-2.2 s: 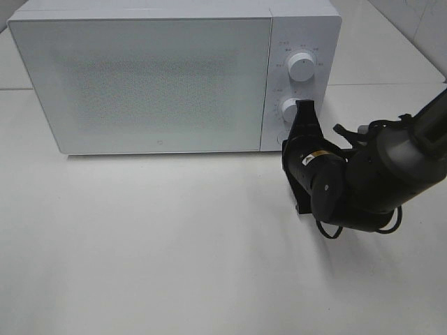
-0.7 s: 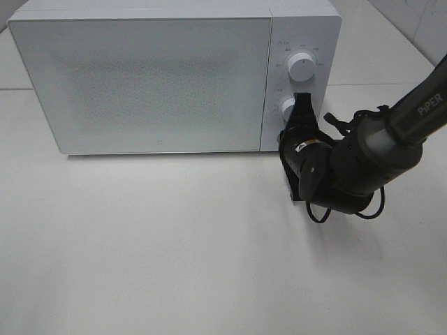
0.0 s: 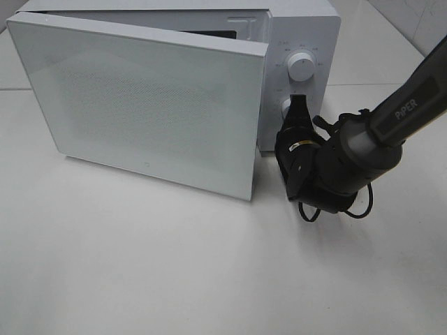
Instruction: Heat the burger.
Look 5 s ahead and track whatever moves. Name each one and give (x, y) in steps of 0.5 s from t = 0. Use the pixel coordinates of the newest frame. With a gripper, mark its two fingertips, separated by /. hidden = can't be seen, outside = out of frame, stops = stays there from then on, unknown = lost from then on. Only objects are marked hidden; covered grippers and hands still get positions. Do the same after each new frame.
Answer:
white microwave door: (140, 105) (96, 142) (66, 155) (54, 161) stops
right gripper: (285, 136)/(289, 139) (285, 136)/(289, 139) (285, 137)/(290, 139) (281, 139)/(285, 143) (276, 143)/(279, 145) (277, 148)/(281, 140) (278, 153)/(283, 134) (278, 157)/(282, 130) (277, 161)/(281, 128) (277, 165)/(279, 125) (248, 155)/(249, 115)

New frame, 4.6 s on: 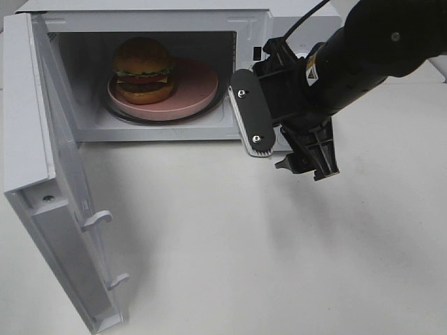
pink plate: (163, 89) (163, 89) (163, 89) (163, 89) (163, 89) (163, 89) (163, 94) (163, 101) (167, 109) (171, 115) (188, 123)
burger: (144, 71) (144, 71) (144, 71) (144, 71) (144, 71) (144, 71) (142, 75) (139, 84) (142, 93) (145, 98) (159, 103)
right gripper: (277, 165)/(279, 124) (240, 152)/(241, 113) (204, 138)/(204, 101) (187, 136)/(188, 98) (175, 135)/(177, 96) (172, 118)/(174, 107) (168, 123)/(170, 114) (170, 131)/(172, 122) (180, 142)/(182, 132) (191, 152)/(193, 140) (217, 162)/(219, 149)

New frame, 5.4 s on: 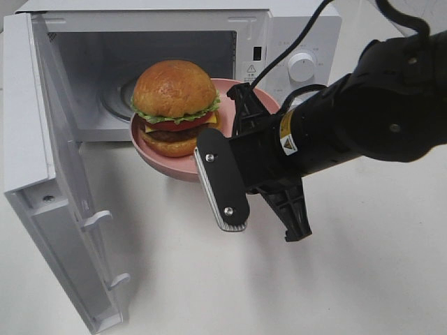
pink plate: (207, 131) (244, 149) (294, 174) (353, 177) (412, 181) (446, 184) (446, 185) hidden hidden hidden hidden
burger: (175, 108) (211, 124) (261, 146) (332, 146) (404, 147) (446, 147) hidden hidden hidden hidden hidden
right gripper: (246, 171)/(248, 157) (302, 191)/(304, 176) (369, 219)/(370, 203) outside outside outside outside (446, 256)/(446, 242) (445, 260)/(446, 246) (440, 263)/(443, 250) (436, 266)/(440, 254)

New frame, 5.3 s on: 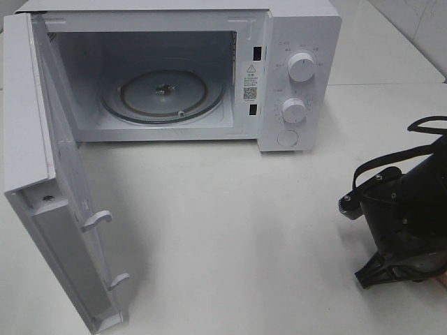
right gripper: (433, 268)/(438, 257) (412, 267)/(440, 248) (418, 268)/(444, 240) (434, 267)/(446, 235) (446, 267)/(446, 234) outside outside outside outside outside outside

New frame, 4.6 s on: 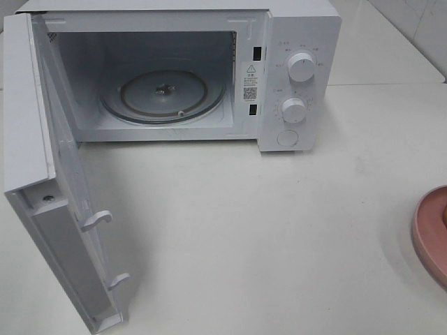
white microwave door: (54, 161) (54, 161) (54, 161) (54, 161) (54, 161) (54, 161) (54, 161) (54, 161) (68, 154) (124, 124) (143, 96)
left gripper: outside outside outside outside outside outside outside outside (22, 162)/(20, 120) (94, 144)/(88, 109) (154, 118)/(136, 91)

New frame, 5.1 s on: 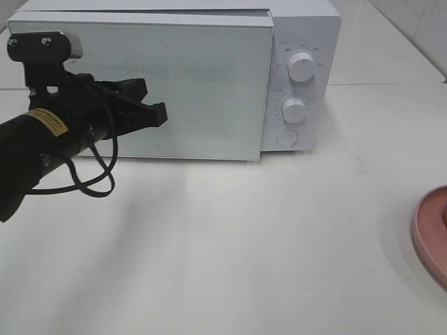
left gripper: (166, 113)/(145, 87) (205, 84)/(177, 66) (240, 87)/(212, 66) (241, 89)/(213, 70) (239, 147)/(234, 131) (167, 186)/(162, 153) (95, 225)/(91, 176) outside outside outside outside

